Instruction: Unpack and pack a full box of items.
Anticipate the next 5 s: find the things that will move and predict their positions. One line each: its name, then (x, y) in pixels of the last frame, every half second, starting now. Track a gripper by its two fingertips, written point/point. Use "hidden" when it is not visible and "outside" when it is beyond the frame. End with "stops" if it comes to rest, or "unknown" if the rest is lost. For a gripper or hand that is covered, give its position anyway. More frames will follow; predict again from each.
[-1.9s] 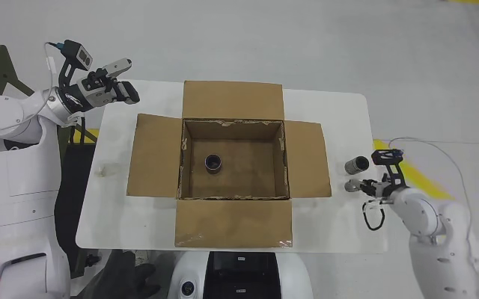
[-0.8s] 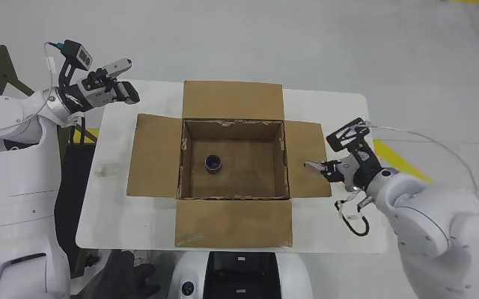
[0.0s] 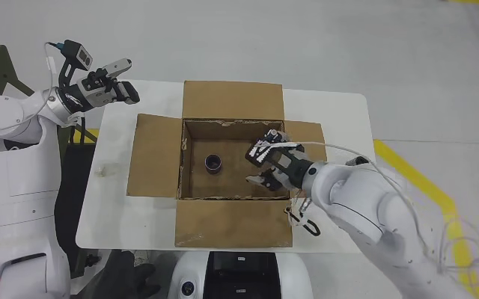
robot's right gripper: (247, 181)/(281, 135) (233, 189)/(263, 138) (233, 189)/(263, 138) (233, 189)/(262, 138) (217, 188)/(234, 135) (197, 191)/(207, 139) (196, 193)/(203, 145) (204, 188)/(213, 143) (202, 189)/(212, 147) (205, 184)/(216, 146) (206, 168)/(211, 153)

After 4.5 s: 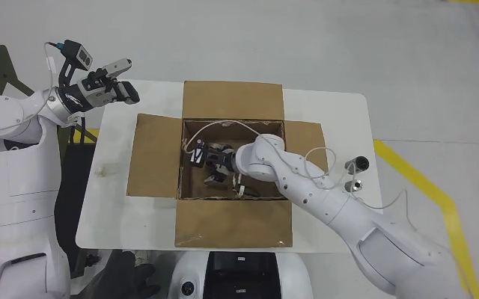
dark hollow metal cylinder: (213, 163) (214, 163) (214, 162) (215, 162) (225, 168) (228, 170) (231, 169) (245, 170) (285, 178) (325, 185) (347, 200)
robot's right gripper: (205, 184)/(216, 146) (206, 168)/(211, 153) (208, 169)/(213, 152) (216, 173)/(221, 154) (228, 182)/(234, 163) (228, 182)/(234, 163) (228, 182)/(234, 163) (241, 179)/(248, 160) (281, 181)/(292, 165) (318, 189)/(330, 175) (340, 205)/(354, 193)

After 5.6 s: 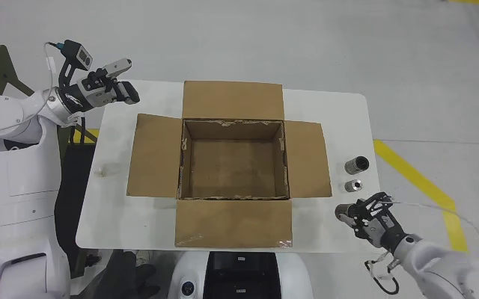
dark hollow metal cylinder: (348, 212) (349, 209) (350, 206) (350, 203) (351, 202) (352, 201) (352, 200) (352, 200) (352, 200) (353, 200) (357, 195)
robot's right gripper: (341, 214)/(354, 205) (340, 210)/(353, 203) (342, 204)/(356, 199) (342, 203)/(356, 197) (342, 200)/(356, 196) (345, 197)/(358, 195) (340, 203)/(377, 196) (338, 210)/(378, 201) (336, 204)/(374, 197) (343, 200)/(359, 197) (352, 197)/(368, 194)

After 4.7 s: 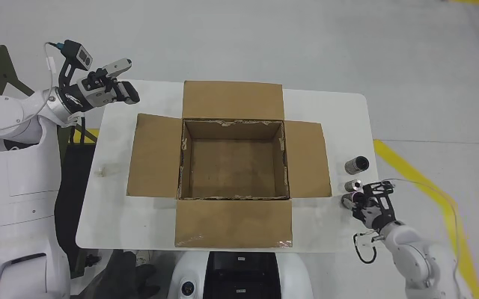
dark hollow metal cylinder: (353, 200) (359, 192) (358, 180) (332, 162) (291, 155) (245, 156) (218, 158) (208, 161) (208, 161) (210, 164) (211, 165)
robot's right gripper: (344, 199)/(360, 196) (354, 195)/(372, 191) (348, 181)/(368, 175) (324, 164)/(343, 155) (280, 159)/(298, 145) (233, 165)/(246, 148) (210, 166)/(220, 149) (200, 170)/(210, 155) (200, 169)/(210, 155) (201, 172)/(214, 155) (197, 174)/(219, 144)

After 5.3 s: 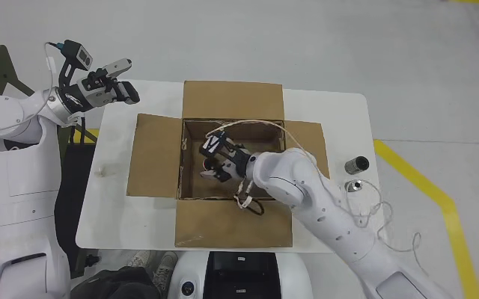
robot's right gripper: (201, 177)/(226, 141) (221, 186)/(251, 146) (262, 175)/(299, 142) (300, 171)/(338, 152) (323, 173)/(362, 162) (324, 173)/(363, 163) (334, 177)/(374, 170) (342, 184)/(380, 182) (342, 184)/(377, 184) (341, 183)/(371, 184) (343, 182)/(362, 183)

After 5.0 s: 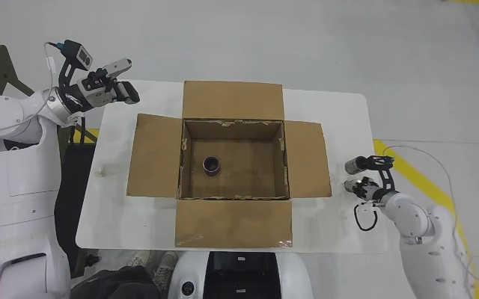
small silver metal cylinder: (352, 185) (357, 186) (356, 181) (341, 171) (305, 159) (281, 154) (271, 153) (261, 151) (241, 154) (232, 157) (229, 161)
robot's right gripper: (343, 182)/(362, 183) (351, 183)/(360, 183) (351, 181)/(362, 180) (339, 170)/(351, 165) (299, 161)/(310, 153) (264, 156)/(273, 146) (264, 156)/(273, 146) (260, 155)/(268, 145) (235, 158)/(241, 147) (226, 162)/(231, 152) (225, 167)/(229, 158)

